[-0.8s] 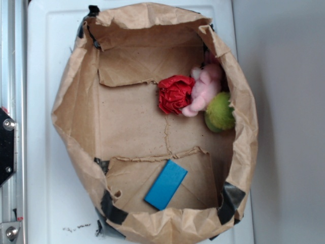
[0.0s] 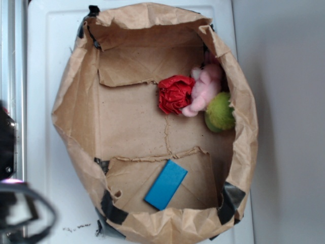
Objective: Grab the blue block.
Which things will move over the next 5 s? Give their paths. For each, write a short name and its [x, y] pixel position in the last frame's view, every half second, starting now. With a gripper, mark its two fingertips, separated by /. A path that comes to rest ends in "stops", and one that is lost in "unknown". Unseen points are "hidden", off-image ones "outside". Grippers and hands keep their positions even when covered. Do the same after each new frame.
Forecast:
green plush toy: [221, 112] [221, 112] [221, 112] [221, 112] [221, 112] [221, 112] [220, 113] [216, 120] [211, 127] [209, 128] [208, 129]
pink plush toy: [205, 89] [205, 89] [205, 89] [205, 89] [205, 89] [205, 89] [204, 90] [204, 92] [203, 94] stops
black robot gripper: outside outside [176, 127]/[173, 169] [171, 126]/[168, 166] [167, 125]/[164, 164] [166, 149]/[162, 186] [171, 165]/[165, 200] [179, 169]/[166, 202] [178, 171]/[158, 200] [171, 174]/[154, 196] [165, 175]/[150, 194]

